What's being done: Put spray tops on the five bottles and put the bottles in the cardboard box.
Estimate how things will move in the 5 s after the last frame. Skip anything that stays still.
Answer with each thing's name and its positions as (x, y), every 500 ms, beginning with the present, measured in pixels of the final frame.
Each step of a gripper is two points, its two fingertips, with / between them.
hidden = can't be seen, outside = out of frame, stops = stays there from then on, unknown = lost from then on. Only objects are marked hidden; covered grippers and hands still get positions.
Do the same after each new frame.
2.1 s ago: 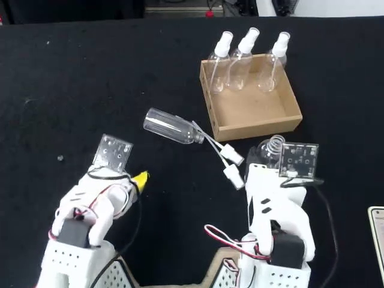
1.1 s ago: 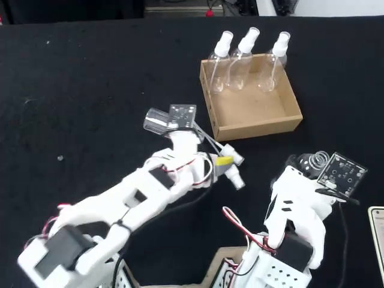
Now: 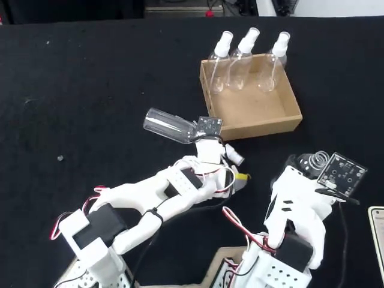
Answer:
white spray top with tube: (223, 160) (223, 160) hidden hidden hidden hidden hidden hidden (101, 179) (100, 179) (104, 176)
clear plastic bottle: (172, 127) (172, 127) (172, 127) (167, 130) (161, 135) stops
left gripper: (223, 178)/(250, 177) (223, 179)/(245, 179) (217, 179)/(227, 179) (183, 181)/(192, 185) (157, 198)/(165, 206) (143, 199)/(152, 206) (112, 184)/(123, 192) (96, 183)/(111, 192) (79, 182)/(98, 193) (104, 187)/(125, 199) (122, 185)/(141, 199)

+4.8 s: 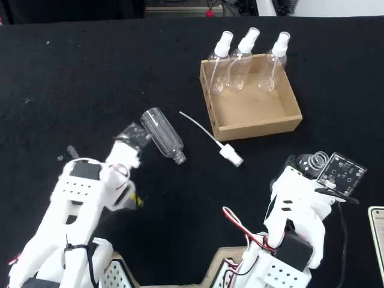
white spray top with tube: (99, 178) (112, 175) (115, 174) (114, 174) (112, 173) (111, 173) (109, 176) (108, 178) (108, 178) (108, 178) (107, 174)
left gripper: (119, 190)/(141, 203) (122, 184)/(135, 202) (126, 183)/(135, 204) (128, 182)/(138, 203) (126, 181)/(136, 200) (125, 180)/(134, 198) (123, 179)/(130, 194) (120, 175)/(128, 194) (121, 173)/(129, 196) (124, 175)/(133, 196) (121, 172)/(129, 189)

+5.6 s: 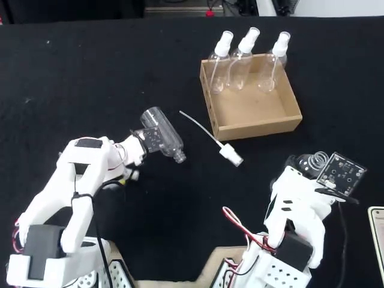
white spray top with tube: (106, 169) (98, 178) (101, 179) hidden (101, 179) hidden hidden (102, 96) (137, 87) (173, 83) (193, 87)
clear plastic bottle: (311, 165) (311, 165) (311, 165) (311, 165) (311, 165) (307, 164) (289, 157) (240, 145) (209, 143) (206, 147) (206, 148)
left gripper: (119, 169)/(124, 182) (114, 175)/(122, 188) (114, 174)/(128, 197) (118, 176)/(130, 203) (116, 177)/(127, 202) (118, 176)/(127, 191) (116, 155)/(128, 164) (101, 102)/(119, 105) (123, 61)/(150, 63) (156, 56)/(186, 59) (177, 61)/(206, 64)
right gripper: (292, 155)/(321, 166) (292, 155)/(321, 166) (292, 155)/(321, 166) (292, 155)/(321, 166) (292, 155)/(321, 166) (288, 155)/(318, 164) (270, 151)/(301, 154) (220, 140)/(252, 132) (189, 139)/(220, 127) (187, 143)/(217, 132) (187, 143)/(217, 133)

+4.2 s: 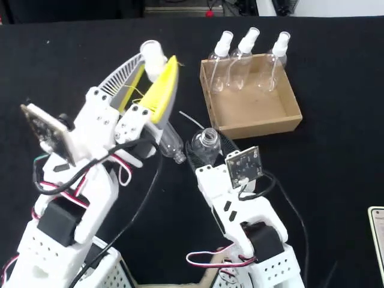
white spray top with tube: (161, 81) (181, 85) (201, 89) (204, 87) (198, 85) (195, 84) (191, 83) (194, 90) (206, 112) (208, 137) (208, 138)
left gripper: (144, 53)/(175, 56) (164, 58)/(194, 61) (185, 63)/(214, 66) (188, 61)/(215, 62) (180, 57)/(206, 57) (178, 55)/(203, 57) (174, 54)/(199, 55) (180, 63)/(205, 65) (200, 86)/(223, 91) (194, 95)/(218, 102) (137, 95)/(161, 95)

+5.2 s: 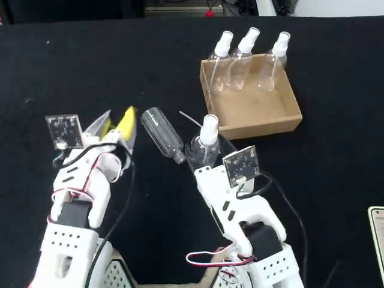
white spray top with tube: (208, 138) (234, 101) (244, 78) (236, 77) (235, 76) (235, 76) (234, 75) (235, 74) (236, 75) (235, 78) (235, 79)
clear plastic bottle: (205, 149) (228, 113) (237, 92) (230, 93) (229, 92) (229, 93) (228, 92) (228, 92) (228, 93) (228, 96) (228, 97)
left gripper: (111, 110)/(133, 107) (105, 121)/(125, 117) (102, 127)/(121, 123) (104, 127)/(124, 123) (108, 128)/(128, 124) stops
right gripper: (186, 144)/(216, 134) (208, 103)/(245, 100) (219, 79)/(256, 80) (215, 82)/(246, 81) (215, 82)/(244, 81) (215, 83)/(243, 82) (215, 83)/(243, 82) (215, 83)/(242, 82) (217, 83)/(243, 83) (216, 86)/(244, 86) (215, 88)/(244, 86)

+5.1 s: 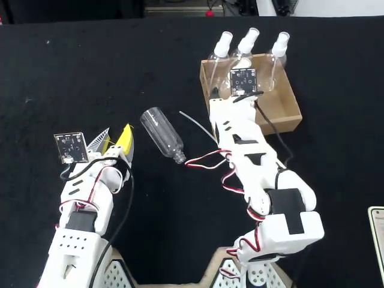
clear plastic bottle: (163, 134) (163, 134) (163, 134) (163, 134) (163, 134) (163, 134) (162, 134) (162, 134) (175, 138) (242, 155) hidden
left gripper: (109, 128)/(128, 124) (109, 128)/(128, 124) (109, 128)/(128, 124) (109, 128)/(128, 124) (106, 128)/(125, 124) (101, 127)/(120, 123) (97, 127)/(116, 122) stops
right gripper: (215, 88)/(244, 86) (215, 91)/(259, 88) (218, 94)/(264, 92) (222, 103)/(257, 103) (206, 116)/(234, 113) (178, 129)/(206, 120) (154, 140)/(181, 126) (153, 139)/(175, 128) (166, 144)/(187, 132) (233, 161)/(254, 149) (287, 185)/(307, 173)

